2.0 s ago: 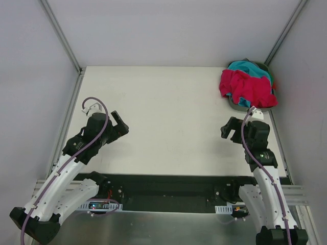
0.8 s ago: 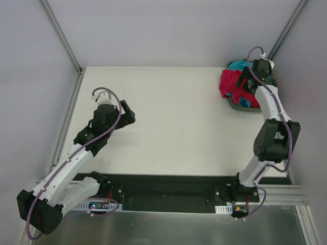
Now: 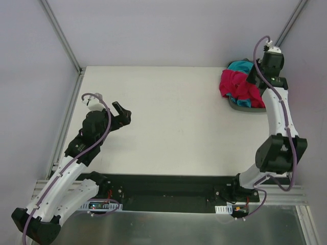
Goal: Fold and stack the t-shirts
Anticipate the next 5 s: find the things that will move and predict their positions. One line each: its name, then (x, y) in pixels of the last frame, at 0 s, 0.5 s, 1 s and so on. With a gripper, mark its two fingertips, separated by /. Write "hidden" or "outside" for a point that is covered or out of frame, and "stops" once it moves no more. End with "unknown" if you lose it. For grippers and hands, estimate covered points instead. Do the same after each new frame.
red t-shirt: (245, 88) (233, 84) (203, 102) (170, 124) (177, 131) (177, 131) (177, 131) (176, 132) (170, 134) (165, 135) (164, 136)
robot's left gripper: (112, 117)/(129, 111) (112, 120)/(128, 114) (115, 123)/(130, 118) (111, 128)/(127, 122) (129, 139)/(144, 134) (134, 138)/(148, 134) (144, 138)/(150, 137) (143, 138)/(143, 138) (129, 128)/(130, 128) (123, 129)/(123, 129) (125, 132)/(126, 131)
robot's right gripper: (250, 77)/(250, 77) (247, 47)/(247, 47) (213, 43)/(213, 43) (201, 81)/(201, 81) (215, 121)/(221, 123) (218, 128)/(235, 133) (221, 135)/(238, 141) (221, 138)/(238, 144) (223, 139)/(239, 147) (212, 136)/(224, 144) (207, 133)/(210, 136)

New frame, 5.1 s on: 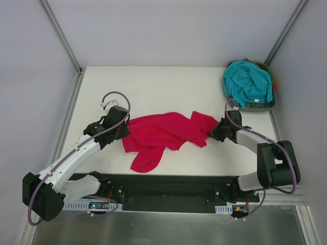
red t-shirt: (164, 136) (164, 124) (165, 118) (164, 104) (163, 81) (167, 95) (178, 124) (178, 124) (177, 119) (177, 113) (177, 113)
robot's left gripper: (126, 131)/(126, 131) (116, 102)/(117, 102) (83, 73)/(84, 73) (110, 39)/(111, 39) (91, 10)/(91, 10) (107, 118)/(107, 117) (113, 137)/(127, 126) (134, 128)/(149, 121) (141, 129)/(156, 124) (141, 113)/(154, 106) (125, 137)/(140, 129)
robot's right gripper: (208, 134)/(208, 134) (217, 98)/(217, 98) (260, 86)/(260, 86) (245, 62)/(245, 62) (234, 37)/(234, 37) (219, 110)/(219, 110) (217, 118)/(233, 124) (199, 139)/(215, 142) (193, 138)/(208, 141) (195, 123)/(210, 126) (176, 146)/(188, 137)

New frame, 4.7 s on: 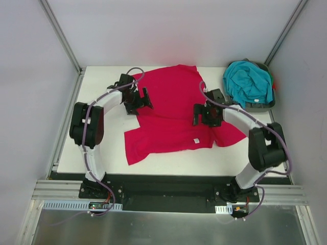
red t-shirt: (177, 113) (177, 113) (177, 113) (178, 110) (180, 108) stops
robot's left gripper: (139, 113)/(153, 107) (123, 157)/(138, 149) (126, 163)/(133, 158) (131, 143)/(131, 143) (140, 110)/(141, 110) (144, 96)/(145, 96) (144, 95)/(145, 95) (145, 96)/(145, 96) (146, 96)/(146, 96) (146, 97)/(146, 97) (144, 101)/(145, 101)
robot's right gripper: (193, 125)/(208, 126) (171, 158)/(181, 146) (169, 159)/(175, 147) (174, 152)/(174, 152) (181, 124)/(181, 123) (186, 119)/(195, 113) (172, 143)/(179, 135) (180, 137)/(187, 130) (186, 131)/(191, 128) (187, 128)/(189, 127) (185, 127)/(185, 127)

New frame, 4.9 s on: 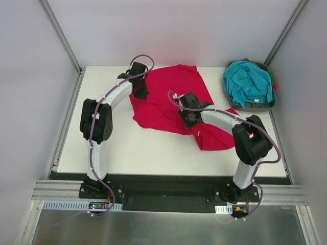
red t-shirt: (181, 105) (180, 111) (180, 117) (178, 122) (177, 126) (176, 126) (166, 126) (148, 125) (147, 122) (147, 122) (152, 122)
robot's left gripper: (146, 98)/(146, 98) (138, 114)/(138, 113) (126, 146)/(126, 146) (116, 161)/(121, 158) (117, 136)/(134, 128) (146, 102)/(161, 98) (131, 109)/(145, 103) (111, 135)/(125, 125) (110, 128)/(124, 117) (109, 135)/(123, 124) (108, 135)/(122, 124)
robot's right gripper: (187, 126)/(187, 126) (182, 142)/(182, 142) (183, 160)/(183, 160) (178, 170)/(179, 169) (175, 166)/(189, 157) (201, 146)/(218, 149) (191, 138)/(207, 139) (169, 112)/(183, 112) (177, 110)/(191, 109) (154, 144)/(169, 140) (167, 140)/(182, 140)

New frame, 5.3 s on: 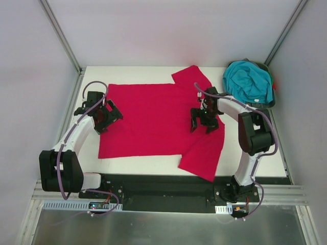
robot's left gripper: (107, 129)/(122, 118) (115, 119)/(128, 109) (114, 112)/(127, 104) (111, 106)/(124, 97) (95, 149)/(108, 135) (93, 156)/(103, 144) (97, 155)/(103, 147) (100, 153)/(103, 149) (103, 149)/(103, 149) stops
robot's right gripper: (192, 132)/(206, 132) (191, 113)/(205, 113) (188, 115)/(201, 115) (192, 110)/(207, 110) (219, 134)/(236, 139) (217, 139)/(233, 144) (218, 143)/(234, 148) (219, 144)/(236, 149) (216, 151)/(233, 155) (207, 171)/(220, 171) (207, 171)/(217, 172)

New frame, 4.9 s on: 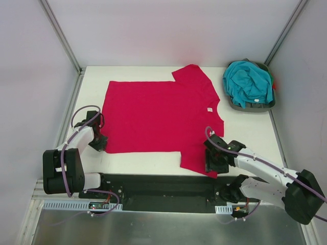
red t-shirt: (166, 118) (166, 118) (166, 118) (163, 122) (161, 128) (160, 124) (160, 119) stops
robot's left gripper: (103, 149)/(103, 149) (103, 149)/(103, 149) (102, 147)/(102, 146) (95, 146)/(95, 145) (91, 154)/(91, 154) (94, 143)/(94, 143) (95, 131)/(96, 131) (97, 129)/(97, 128) (92, 133)/(101, 121) (97, 139)/(108, 125) (107, 142)/(118, 128)
robot's right gripper: (207, 171)/(217, 172) (206, 171)/(216, 172) (210, 171)/(210, 171) (211, 171)/(211, 171) (214, 175)/(214, 175) (212, 148)/(212, 148) (211, 130)/(211, 130) (209, 124)/(209, 124) (206, 118)/(210, 119) (196, 122)/(212, 125) (184, 138)/(194, 139)

